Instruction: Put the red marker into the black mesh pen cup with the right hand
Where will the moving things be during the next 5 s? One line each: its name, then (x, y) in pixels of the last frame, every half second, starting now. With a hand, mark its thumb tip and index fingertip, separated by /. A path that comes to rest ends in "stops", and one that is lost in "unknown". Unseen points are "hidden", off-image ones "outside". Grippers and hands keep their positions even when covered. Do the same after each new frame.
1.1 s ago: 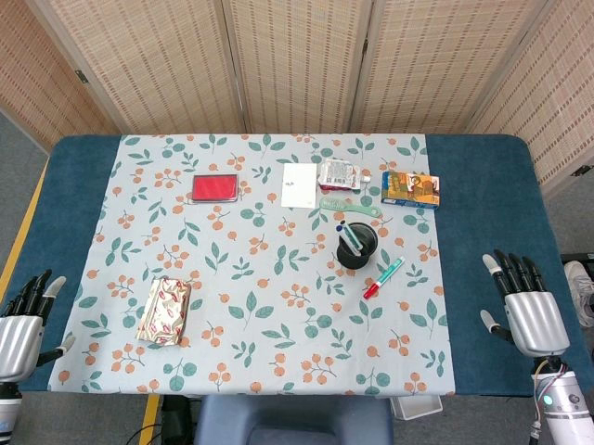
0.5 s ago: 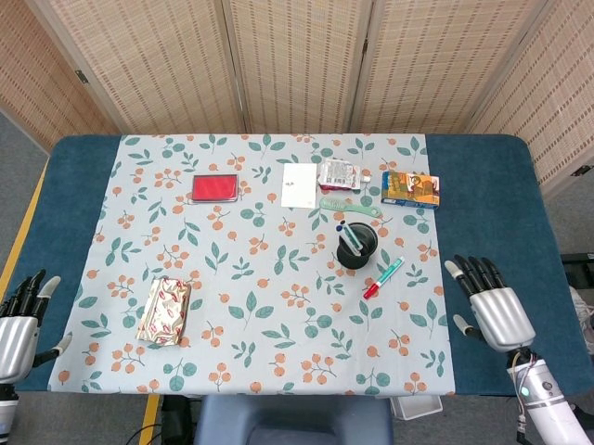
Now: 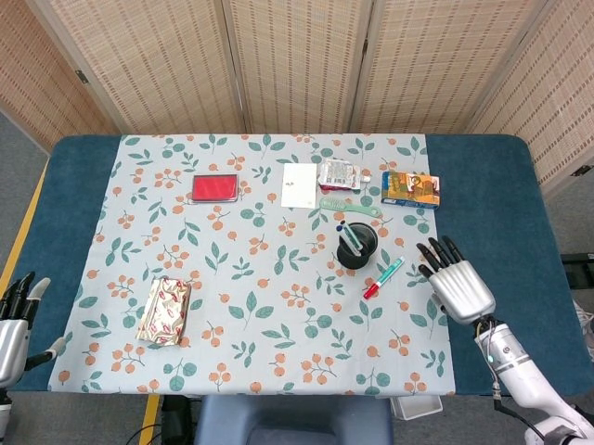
green marker with red cap: (383, 278) (383, 278) (383, 278) (383, 278) (384, 278) (386, 280) (385, 282) (372, 272) (355, 252) (346, 240) (345, 244)
left robot hand: (63, 340)/(47, 280) (63, 338)/(47, 278) (60, 338)/(43, 278) (58, 339)/(40, 278) (56, 340)/(37, 280) (54, 340)/(33, 280) stops
right robot hand: (433, 297)/(420, 268) (414, 293)/(402, 268) (390, 291)/(379, 270) (380, 290)/(370, 272) (376, 289)/(364, 272) (376, 289)/(364, 272) (375, 290)/(363, 274) (364, 285)/(358, 264) (348, 267)/(349, 241) (336, 252)/(339, 228) (341, 256)/(340, 216)

